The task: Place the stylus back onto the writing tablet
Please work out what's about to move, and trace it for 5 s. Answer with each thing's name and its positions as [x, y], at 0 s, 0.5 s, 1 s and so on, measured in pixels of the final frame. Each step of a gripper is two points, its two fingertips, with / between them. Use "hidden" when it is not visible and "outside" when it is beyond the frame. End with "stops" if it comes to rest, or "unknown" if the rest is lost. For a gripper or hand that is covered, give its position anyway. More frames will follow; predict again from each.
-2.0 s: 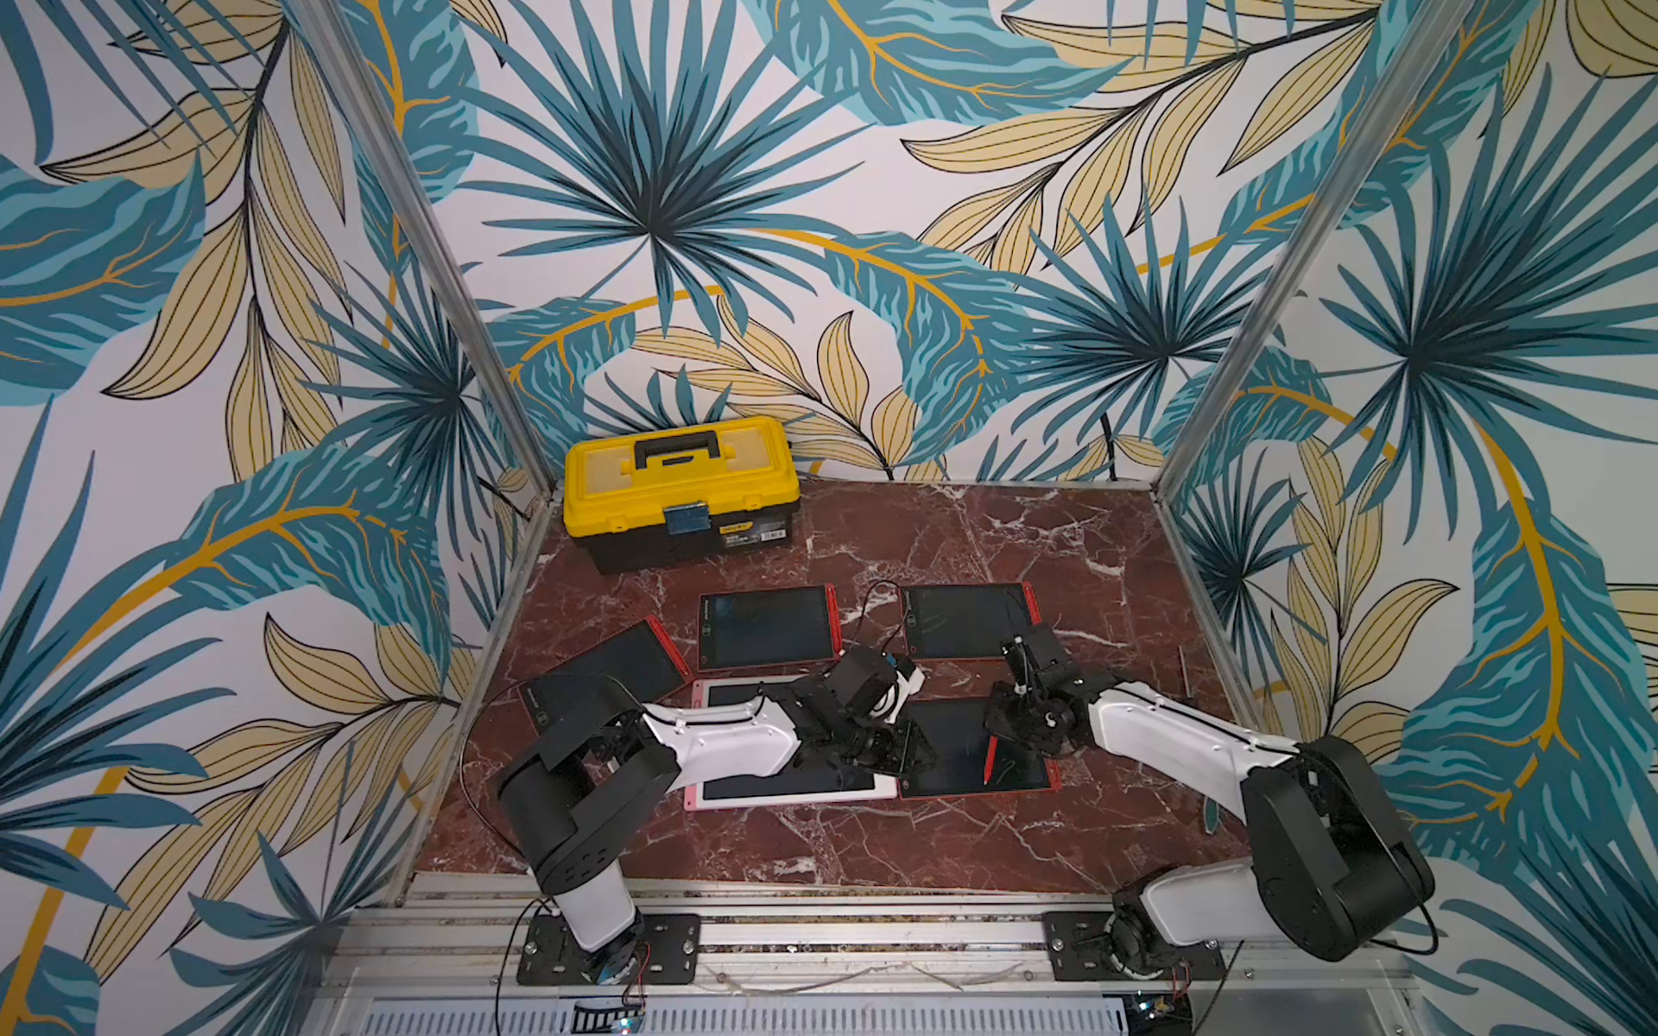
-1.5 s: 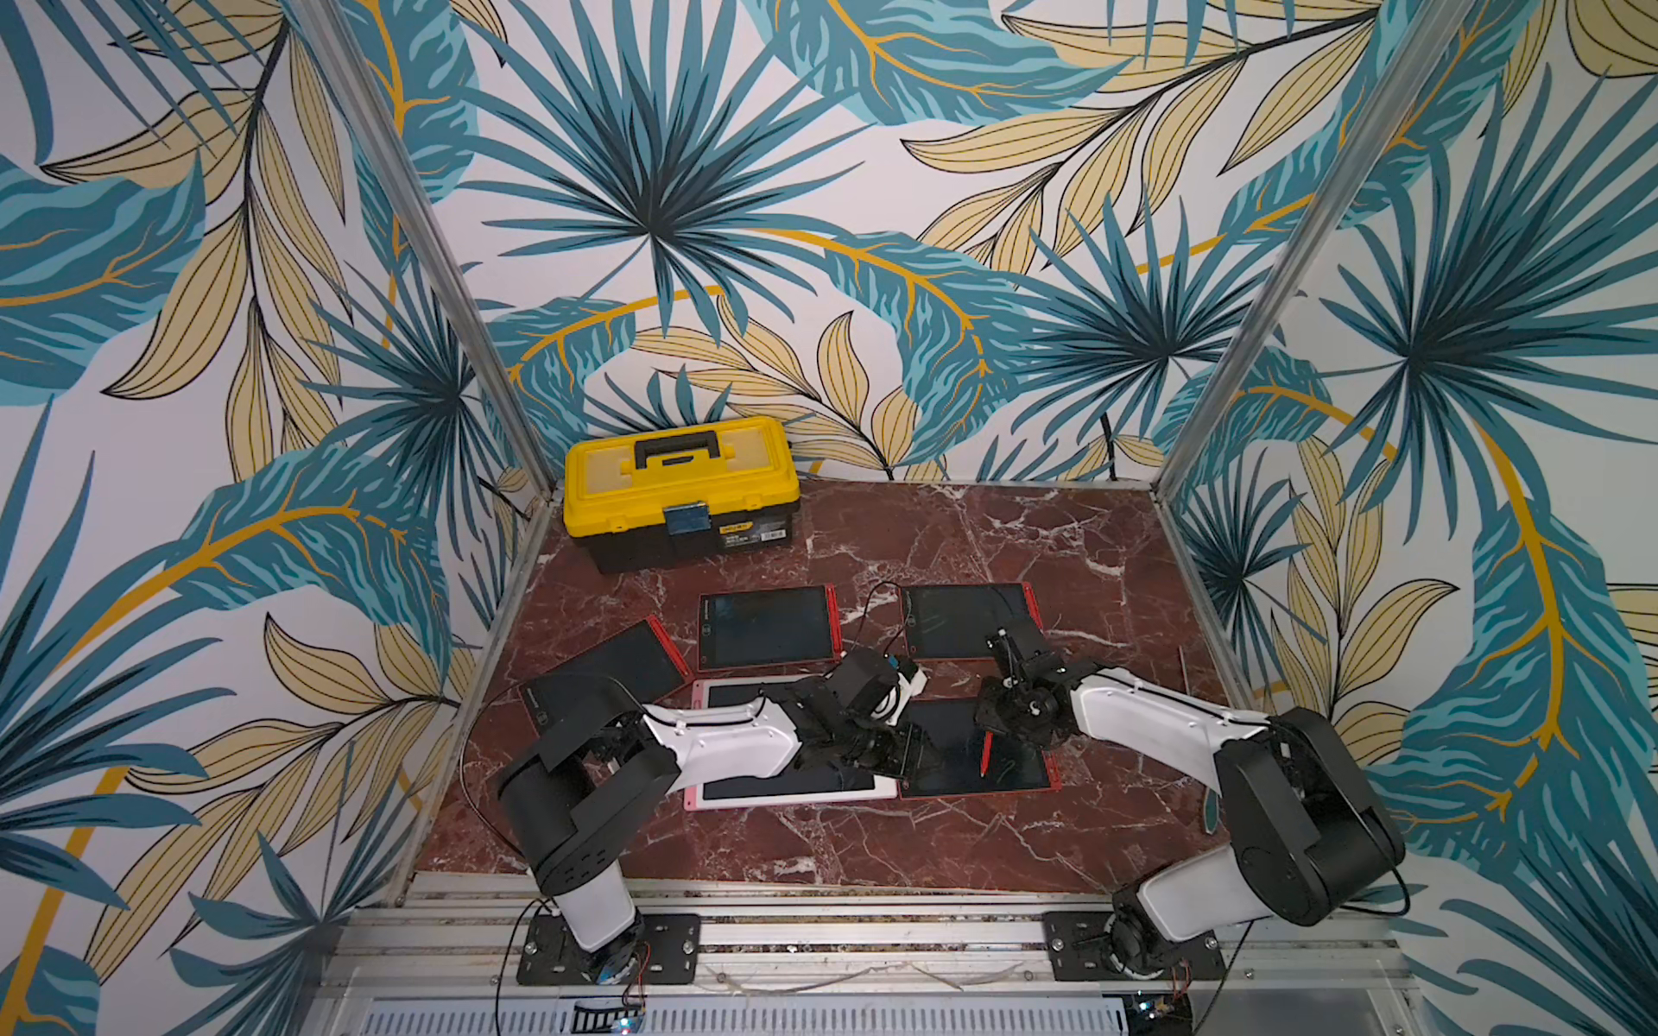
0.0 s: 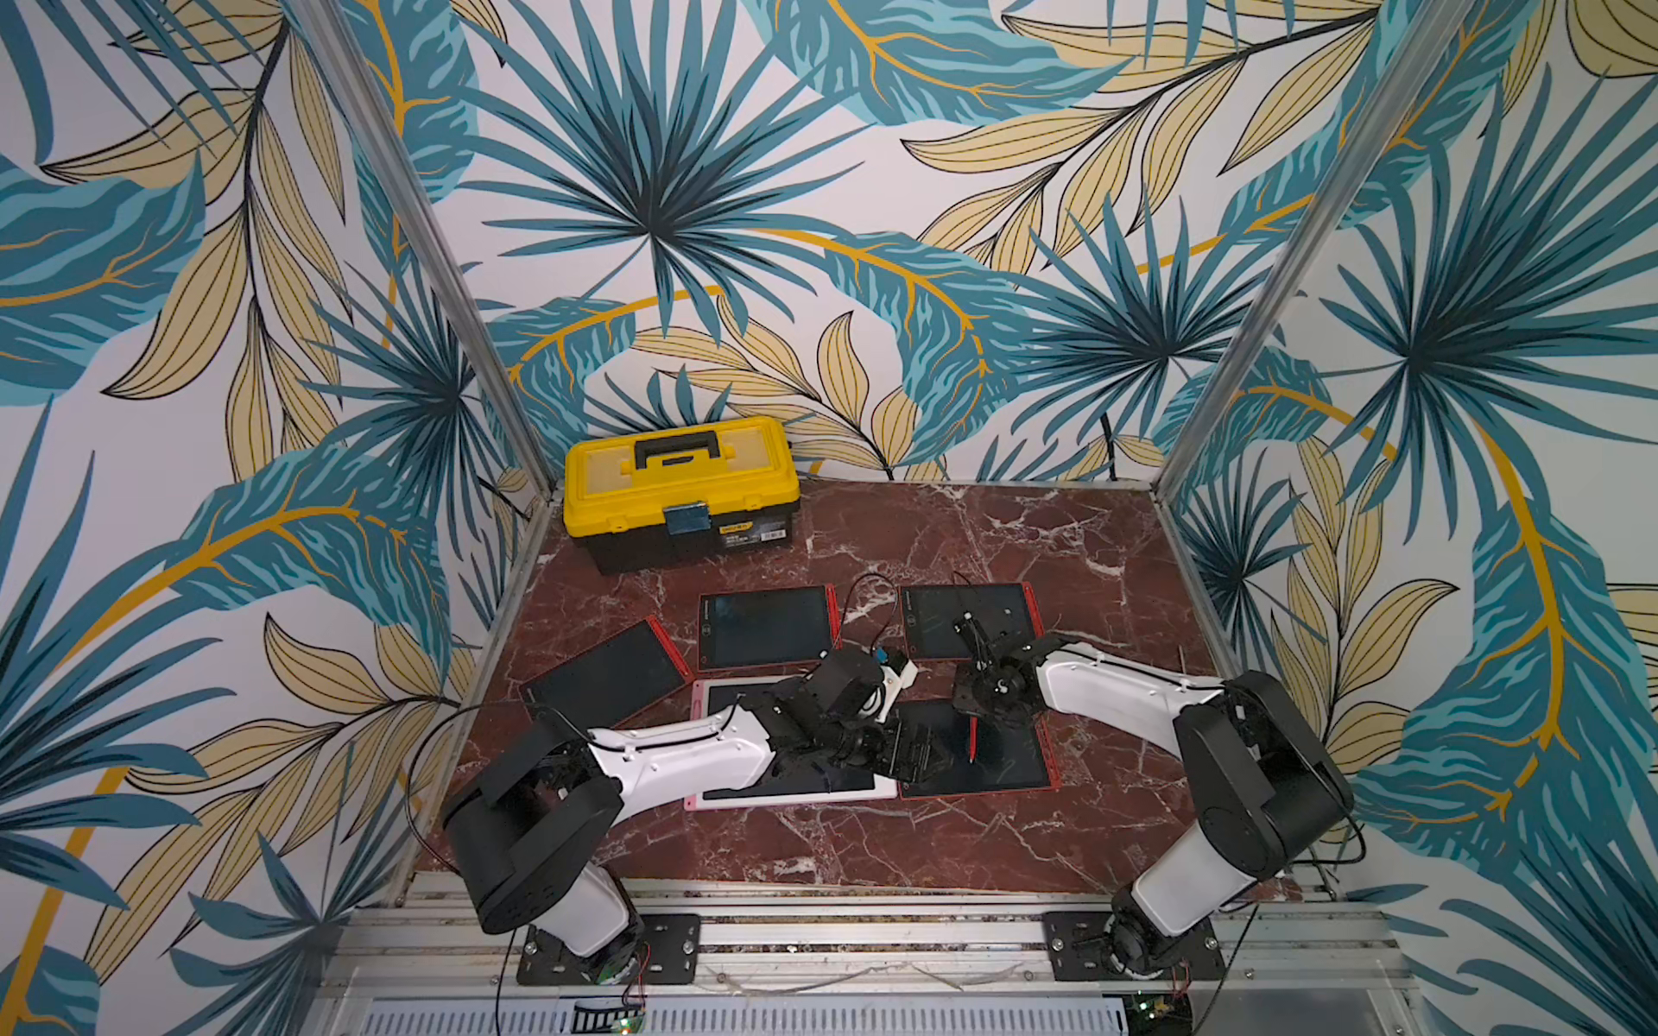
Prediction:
red stylus: [974, 725] [969, 721] [965, 716] [964, 713] [962, 712] [965, 710] [966, 704] [951, 686] [932, 673] stops
left gripper: [925, 764]/[927, 749] [925, 764]/[927, 749] [925, 764]/[927, 749] [925, 764]/[927, 749] [927, 764]/[929, 749] [924, 757]/[926, 739] [919, 744]/[922, 723] [917, 720]/[920, 697] [926, 707]/[927, 686] [932, 699]/[932, 678] [935, 694]/[935, 673]
right gripper: [969, 712]/[977, 704] [964, 708]/[972, 700] [960, 703]/[967, 695] [958, 700]/[966, 692] [957, 699]/[964, 692] [960, 696]/[966, 688] [960, 687]/[965, 679] [943, 666]/[946, 655] [924, 653]/[927, 642] stops

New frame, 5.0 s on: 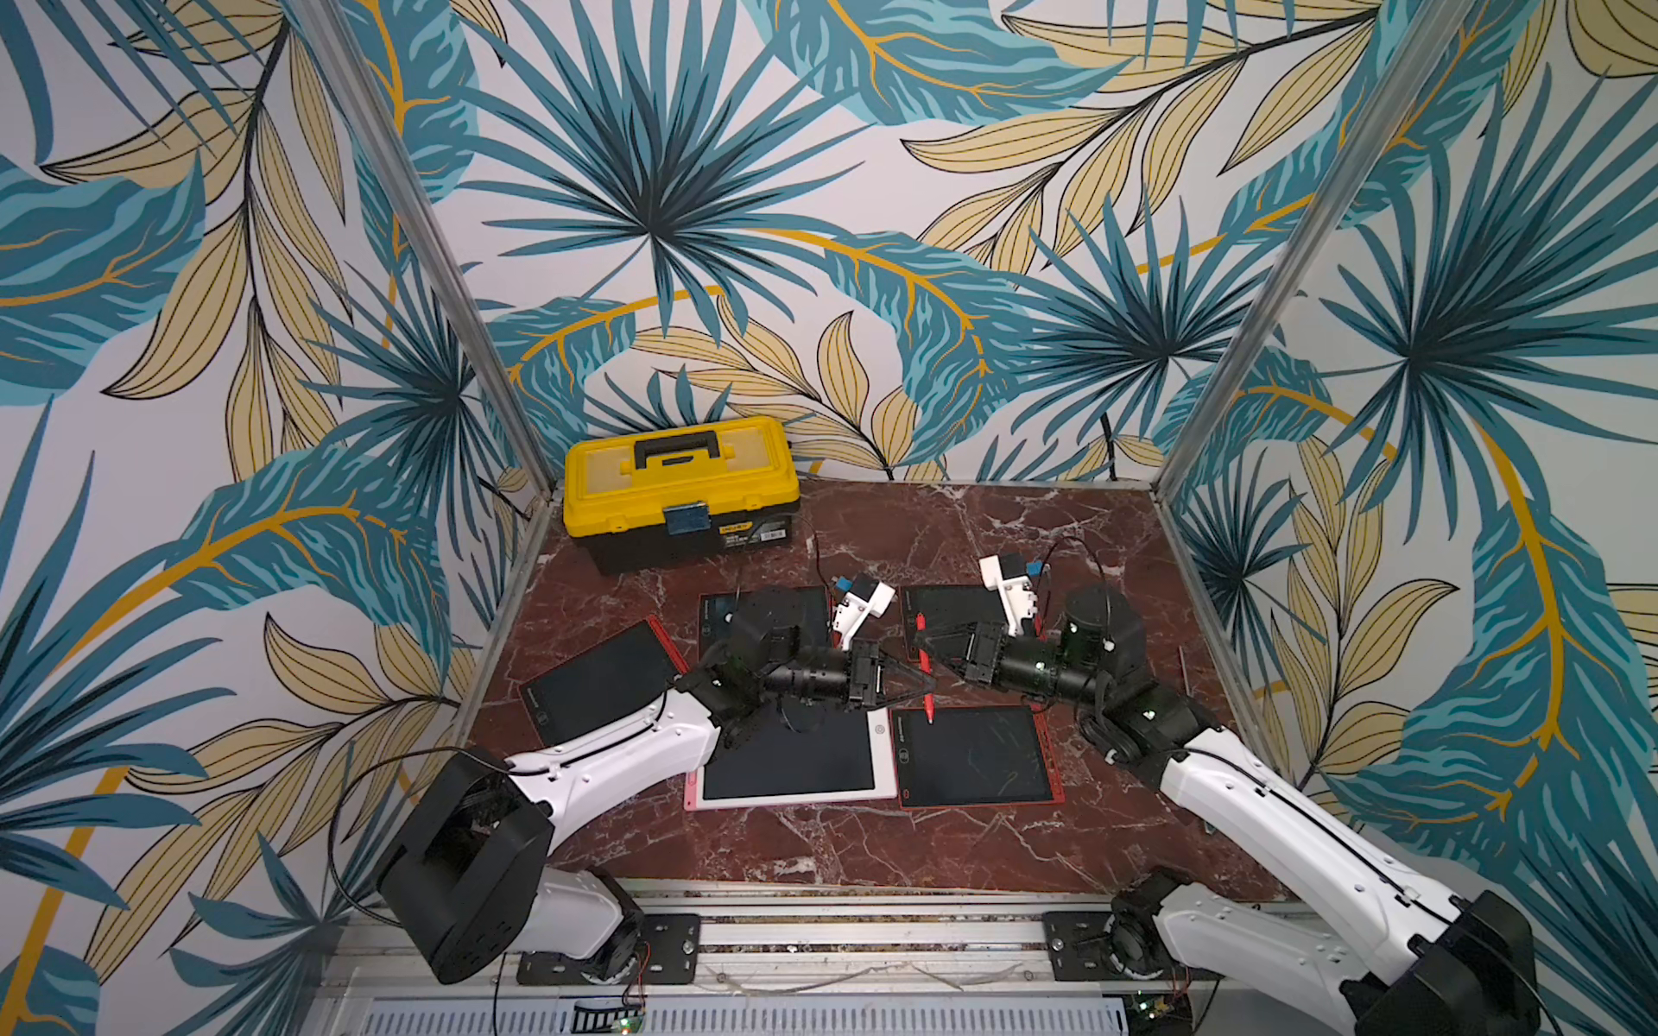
red stylus: [925, 668] [924, 672] [920, 702] [922, 712] [922, 712] [940, 720] [992, 734] [1035, 747] stops
left gripper: [935, 694]/[935, 673] [940, 693]/[940, 682] [930, 720]/[930, 709] [930, 728]/[930, 717] [930, 728]/[930, 717] [925, 734]/[925, 720] [909, 743]/[911, 729] [896, 751]/[899, 736] stops
right gripper: [917, 647]/[920, 637] [933, 666]/[938, 647] [933, 679]/[938, 661] [921, 692]/[926, 677] [916, 692]/[921, 680] [934, 698]/[940, 689] [983, 717]/[992, 712] [1025, 733]/[1036, 730] [1035, 731]/[1045, 728] stops

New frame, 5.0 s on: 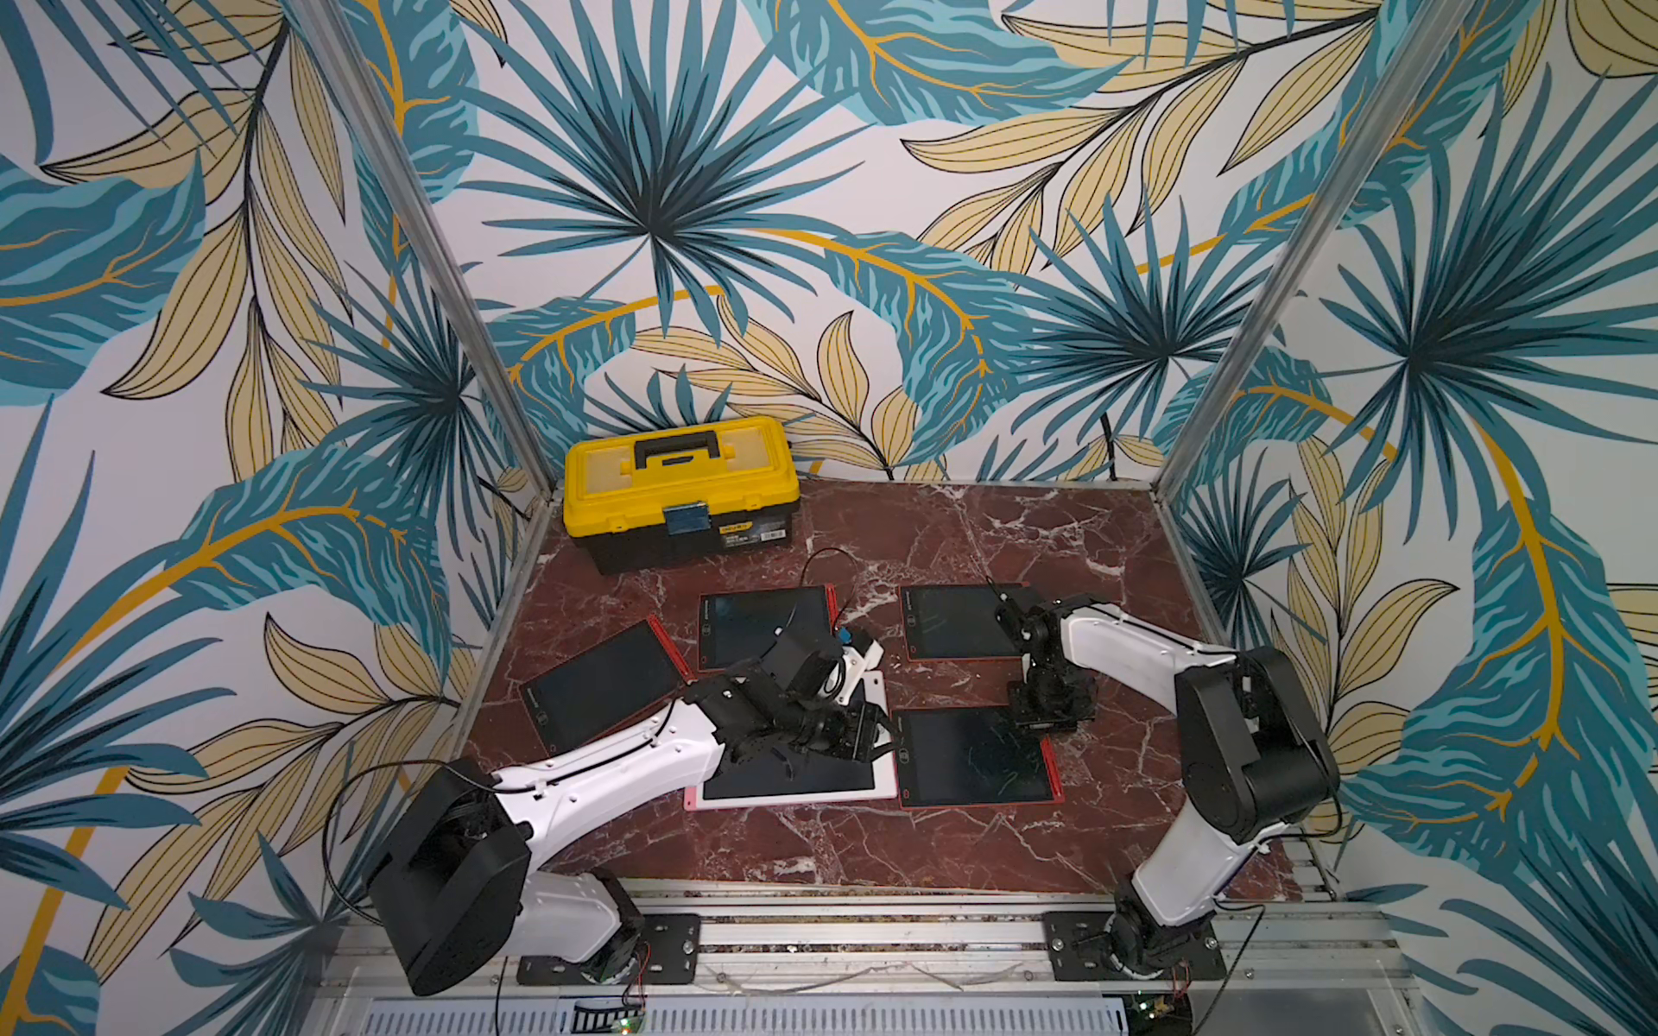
left gripper: [896, 751]/[899, 736] [896, 751]/[899, 736] [896, 751]/[899, 736] [885, 746]/[887, 727] [788, 676]/[788, 646] [716, 661]/[716, 629] [694, 671]/[694, 640] [694, 666]/[694, 635] stops
right gripper: [1039, 730]/[1049, 728] [1039, 730]/[1049, 728] [1031, 736]/[1054, 733] [1027, 721]/[1057, 717] [1039, 692]/[1051, 669] [1047, 680]/[1052, 650] [1054, 669]/[1059, 641] [1054, 655]/[1060, 624] [1049, 647]/[1054, 616] stops

